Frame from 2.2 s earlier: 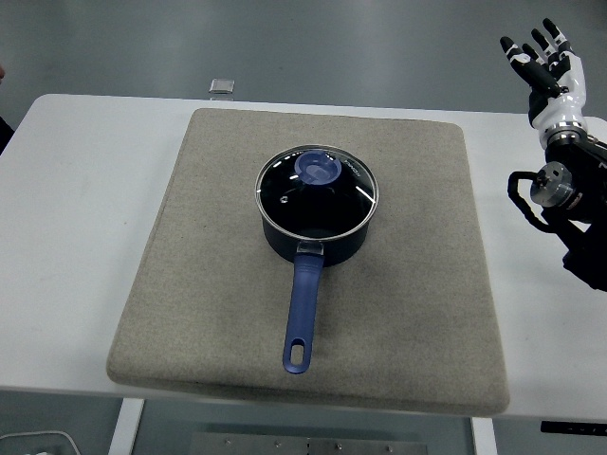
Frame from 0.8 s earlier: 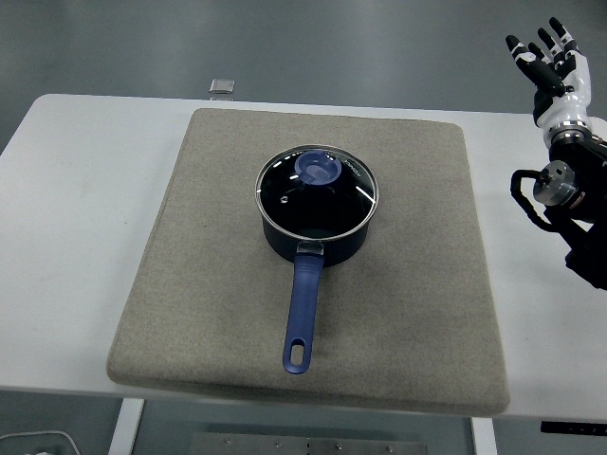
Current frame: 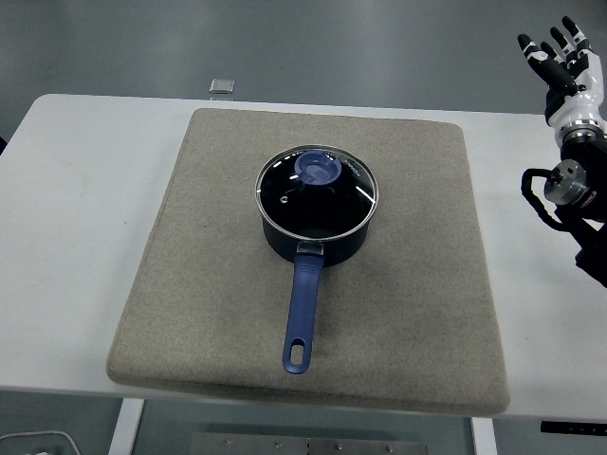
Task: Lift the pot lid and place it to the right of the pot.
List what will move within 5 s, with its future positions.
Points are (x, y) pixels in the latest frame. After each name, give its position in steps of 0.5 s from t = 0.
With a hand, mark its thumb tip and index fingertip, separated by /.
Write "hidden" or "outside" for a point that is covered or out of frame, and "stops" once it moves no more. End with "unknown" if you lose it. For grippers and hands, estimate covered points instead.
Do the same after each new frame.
white and black robot hand: (521, 37)/(565, 18) (513, 34)/(551, 14) (486, 26)/(515, 2) (444, 31)/(456, 0) (406, 74)/(375, 7) (379, 124)/(326, 49) (360, 170)/(298, 112) (360, 182)/(286, 136) (354, 189)/(280, 150) (350, 192)/(277, 156) (349, 190)/(276, 154)

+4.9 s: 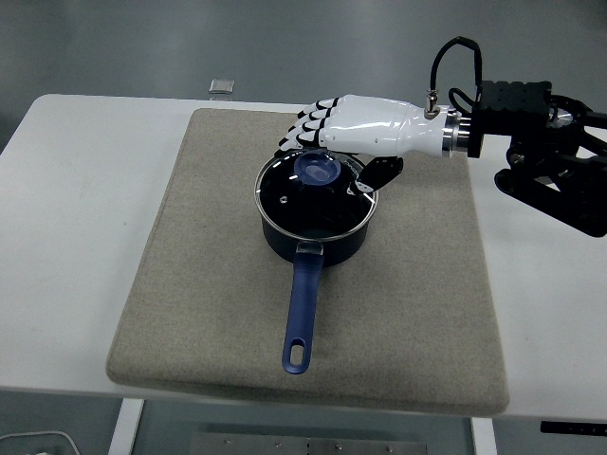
glass pot lid with blue knob: (317, 191) (317, 191) (317, 191) (315, 192) (314, 192) (314, 192) (312, 190) (309, 181) (312, 165) (341, 130) (384, 108)
white and black robot hand: (349, 191)/(276, 155) (350, 186)/(278, 151) (345, 187)/(275, 152) (339, 189)/(279, 161) (338, 192)/(283, 169) (339, 193)/(286, 175) (335, 190)/(282, 173) (333, 180)/(282, 159) (336, 165)/(283, 143) (351, 127)/(314, 111) (392, 106)/(358, 88)

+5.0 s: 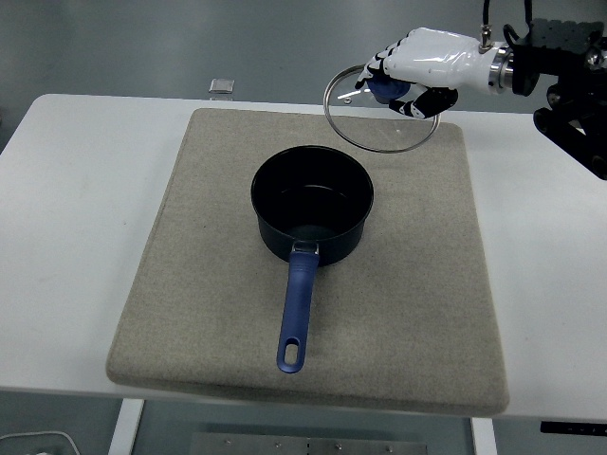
glass pot lid with blue knob: (382, 107) (413, 121) (423, 140) (434, 153) (436, 163) (435, 170) (432, 177) stops
white and black robot hand: (391, 105)/(357, 87) (421, 118)/(389, 101) (431, 137)/(399, 120) (441, 151)/(410, 134) (443, 161)/(414, 144) (442, 168)/(413, 151) (440, 176)/(411, 159) (439, 176)/(410, 158) (440, 179)/(404, 148) (445, 177)/(407, 138) (453, 169)/(413, 126)

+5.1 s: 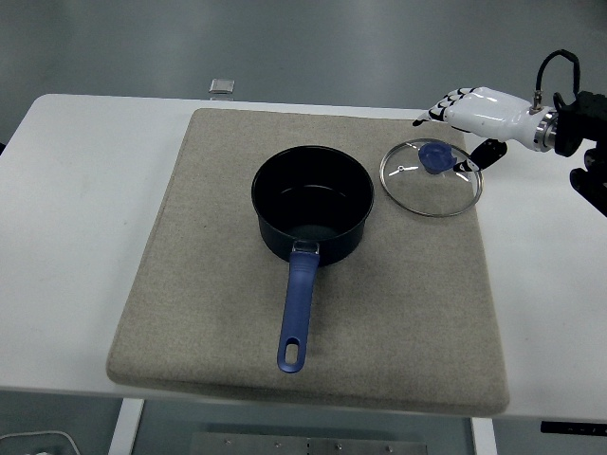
white and black robot hand: (454, 168)/(414, 124) (463, 153)/(423, 108) (457, 125)/(423, 72) (447, 90)/(426, 27) (446, 60)/(450, 0) (448, 46)/(469, 0) (457, 32)/(483, 0) (463, 25)/(489, 0) (462, 27)/(489, 0) (479, 11)/(509, 0) (494, 0)/(526, 0)

